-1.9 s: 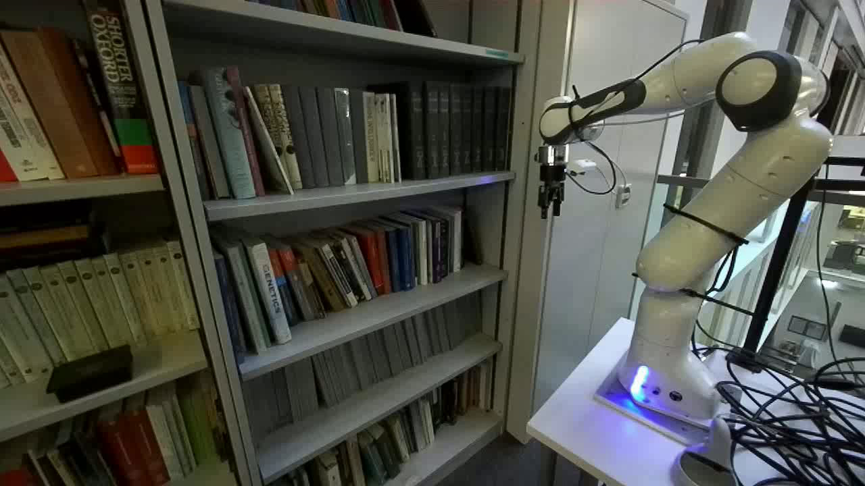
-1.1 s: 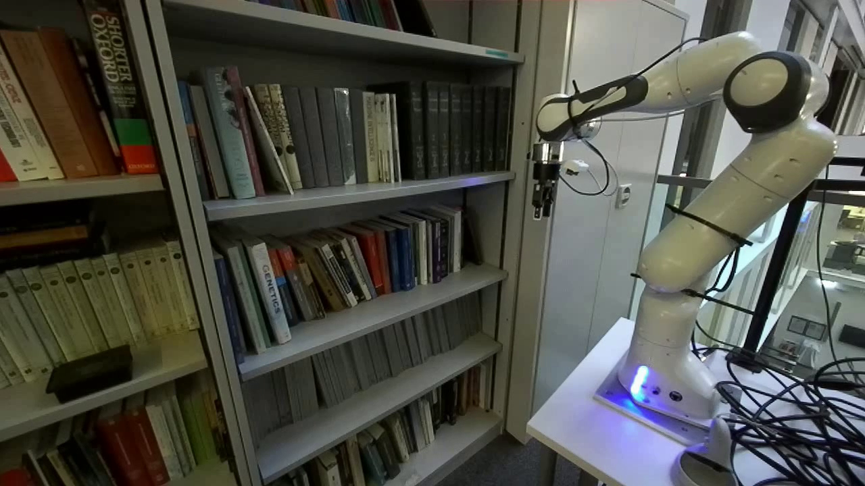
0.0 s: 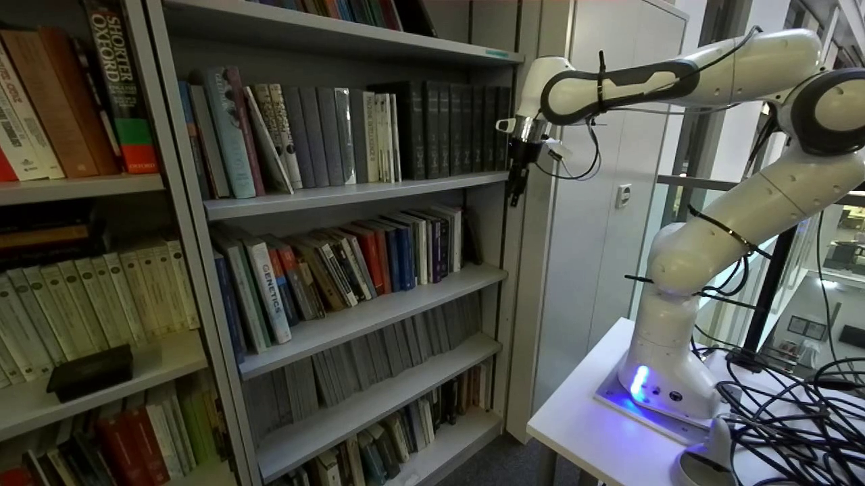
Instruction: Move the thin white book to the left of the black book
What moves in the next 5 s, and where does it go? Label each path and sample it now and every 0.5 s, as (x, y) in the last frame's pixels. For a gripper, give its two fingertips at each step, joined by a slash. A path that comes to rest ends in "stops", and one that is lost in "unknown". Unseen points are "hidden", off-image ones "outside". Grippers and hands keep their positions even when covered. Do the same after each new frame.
gripper: (508, 197)/(511, 207) (508, 197)/(510, 208) (489, 186)/(495, 204) (462, 161)/(469, 179) (458, 159)/(464, 177) (455, 161)/(463, 181) (409, 173)/(411, 192) (367, 175)/(363, 188) (366, 178)/(362, 191) (353, 167)/(348, 179) (324, 156)/(316, 166)

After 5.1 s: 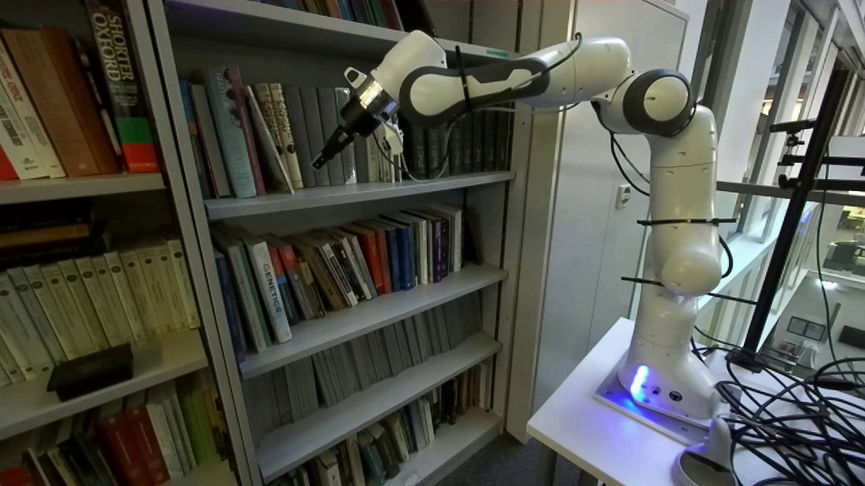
gripper: (322, 158)/(313, 168) (307, 167)/(295, 175) (296, 173)/(280, 179) (300, 170)/(280, 174) (294, 174)/(273, 178) (286, 176)/(276, 179) (285, 176)/(283, 176) (289, 174)/(287, 175) (302, 174)/(300, 174) (317, 180)/(307, 183) (312, 176)/(293, 181)

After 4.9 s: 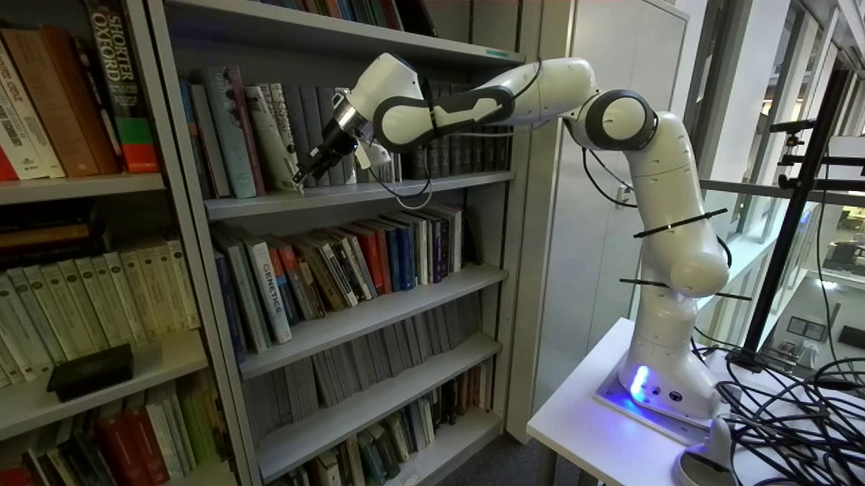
thin white book: (272, 139) (272, 139) (272, 139) (272, 139) (272, 139) (273, 138) (275, 137) (281, 137) (314, 133) (348, 129) (371, 124)
gripper: (314, 177)/(295, 182) (304, 164)/(285, 170) (297, 153)/(279, 160) (290, 151)/(272, 159) (283, 154)/(270, 160) (279, 156)/(276, 157) (284, 154)/(281, 156) (302, 156)/(301, 157) (350, 147)/(350, 147) (380, 140)/(379, 140) (397, 135)/(395, 135)

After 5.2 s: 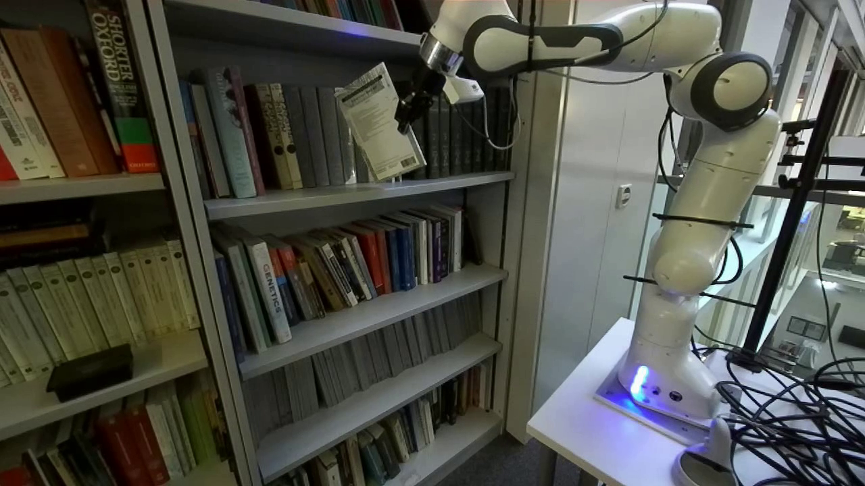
thin white book: (380, 122) (377, 122) (392, 124) (411, 118) (430, 112) (439, 109) (439, 109) (434, 107) (426, 110) (418, 115) (404, 115)
gripper: (402, 132)/(400, 133) (399, 131)/(397, 131) (412, 133)/(409, 134) (445, 118)/(441, 119) (458, 115)/(454, 115) (464, 115)/(460, 115) (461, 116)/(457, 116) (452, 113)/(449, 114) (444, 113)/(440, 114) (435, 122)/(432, 123) (415, 122)/(411, 121)

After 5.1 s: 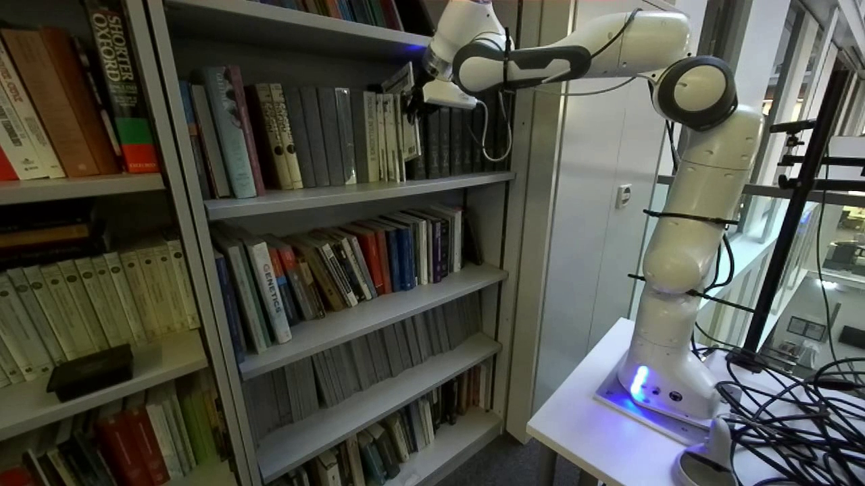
thin white book: (401, 115) (403, 129) (401, 134) (393, 135) stops
gripper: (413, 122)/(410, 122) (413, 137)/(409, 137) (411, 142)/(408, 142) (397, 145)/(394, 145) (395, 145)/(391, 145) (393, 145)/(390, 145) (390, 145)/(387, 145) (395, 145)/(383, 145) (399, 143)/(376, 145) (397, 135)/(374, 138) (403, 124)/(380, 129)

